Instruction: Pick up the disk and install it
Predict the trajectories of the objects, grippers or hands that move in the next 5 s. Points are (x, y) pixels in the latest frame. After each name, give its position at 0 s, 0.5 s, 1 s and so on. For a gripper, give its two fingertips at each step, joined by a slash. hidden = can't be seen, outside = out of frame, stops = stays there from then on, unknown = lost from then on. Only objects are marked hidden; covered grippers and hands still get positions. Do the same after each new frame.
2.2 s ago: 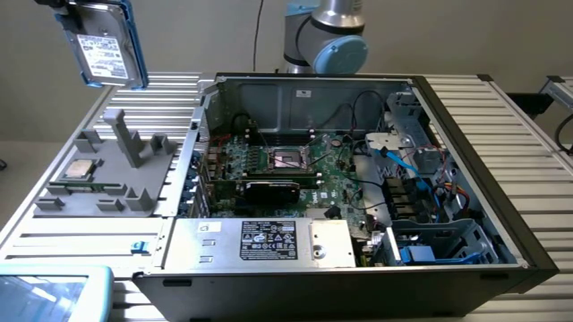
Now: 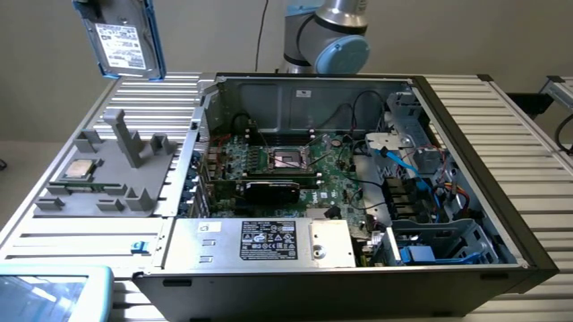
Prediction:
hard disk in blue caddy: (119, 33) (131, 32) (143, 30) (156, 29) (165, 27) (170, 26) (176, 23) (191, 22) (205, 21) (217, 22) (230, 22)
gripper: (91, 21)/(99, 14) (103, 19)/(110, 12) (118, 18)/(124, 11) (132, 16)/(138, 9) (139, 15)/(145, 8) (139, 15)/(145, 8) (151, 12)/(156, 5) (166, 10)/(171, 3) (180, 8)/(184, 1) (194, 8)/(197, 1) (207, 9)/(210, 2)

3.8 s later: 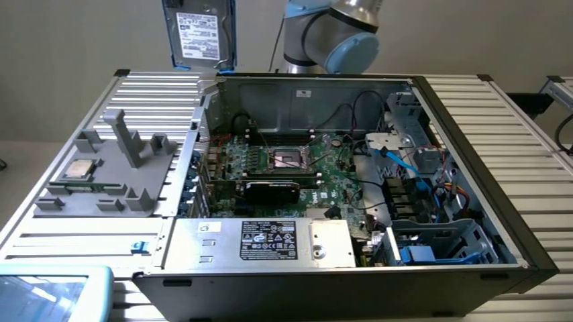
hard disk in blue caddy: (200, 21) (212, 21) (225, 22) (237, 23) (250, 23) (259, 25) (269, 27) (279, 28) (288, 29) (298, 30) (308, 32)
gripper: (174, 9)/(179, 2) (188, 8)/(192, 1) (201, 8)/(205, 1) (214, 10)/(217, 3) (225, 12)/(228, 5) (234, 14)/(237, 7) (242, 15)/(244, 7) (251, 14)/(252, 7) (262, 15)/(263, 7) (272, 17)/(273, 9) (282, 19)/(282, 10)

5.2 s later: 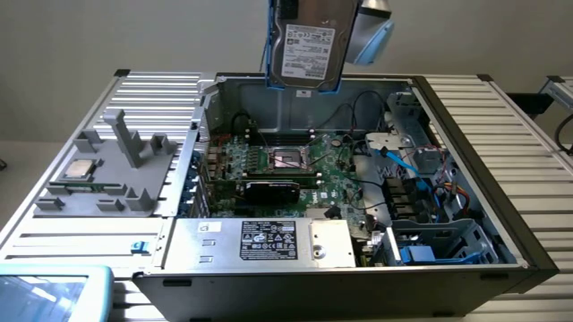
hard disk in blue caddy: (312, 33) (318, 34) (324, 36) (329, 38) (335, 39) (341, 41) (348, 44) (356, 46) (365, 50) (375, 55) (385, 60)
gripper: (286, 20)/(286, 11) (292, 22)/(292, 13) (292, 22)/(292, 13) (296, 23)/(295, 14) (305, 27)/(304, 17) (313, 29)/(311, 19) (320, 32)/(318, 22) (328, 35)/(325, 25) (336, 39)/(333, 29) (345, 45)/(342, 34) (355, 51)/(351, 39)

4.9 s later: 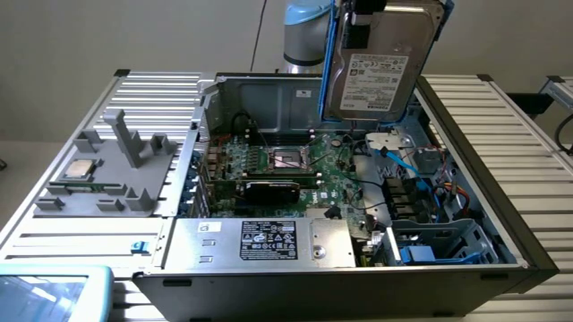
hard disk in blue caddy: (383, 59) (394, 65) (408, 74) (421, 81) (433, 89) (444, 96) (456, 103) (470, 109) (491, 117) (512, 124) (533, 131)
gripper: (353, 50)/(349, 38) (363, 56)/(359, 43) (376, 64)/(370, 50) (387, 72)/(381, 57) (398, 80)/(390, 64) (409, 88)/(400, 71) (422, 96)/(412, 78) (440, 103)/(428, 84) (462, 110)/(449, 90) (486, 117)/(471, 96) (510, 126)/(492, 103)

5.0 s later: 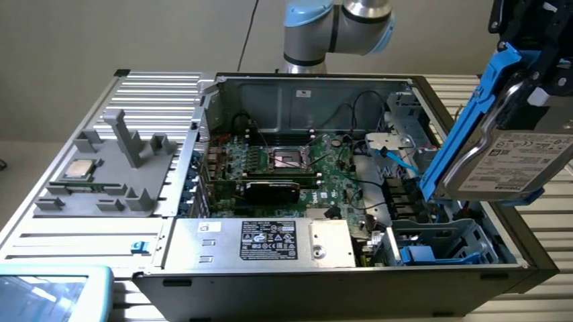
hard disk in blue caddy: (533, 131) (534, 133) (533, 134) (531, 137) (526, 140) (519, 149) (512, 157) (505, 165) (498, 171) (491, 179) (486, 184)
gripper: (510, 126)/(492, 103) (511, 126)/(493, 104) (511, 126)/(493, 104) (511, 127)/(493, 104) (504, 135)/(486, 112) (497, 144)/(481, 121) (491, 152)/(475, 129) (485, 160)/(470, 137) (479, 167)/(465, 144) (474, 174)/(461, 151) (470, 182)/(456, 159)

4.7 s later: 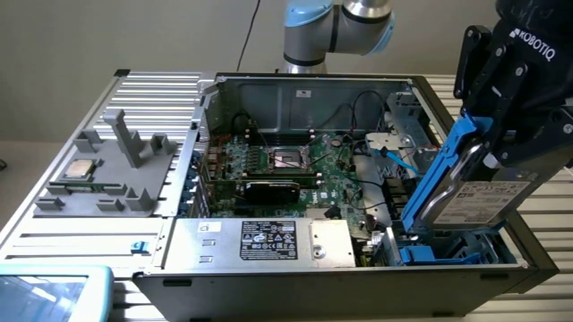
hard disk in blue caddy: (489, 182) (484, 186) (480, 190) (478, 193) (475, 196) (474, 197) stops
gripper: (472, 177)/(459, 154) (468, 185)/(455, 162) (467, 186)/(454, 163) (464, 190)/(451, 167) (462, 193)/(449, 170) (461, 194)/(449, 171) stops

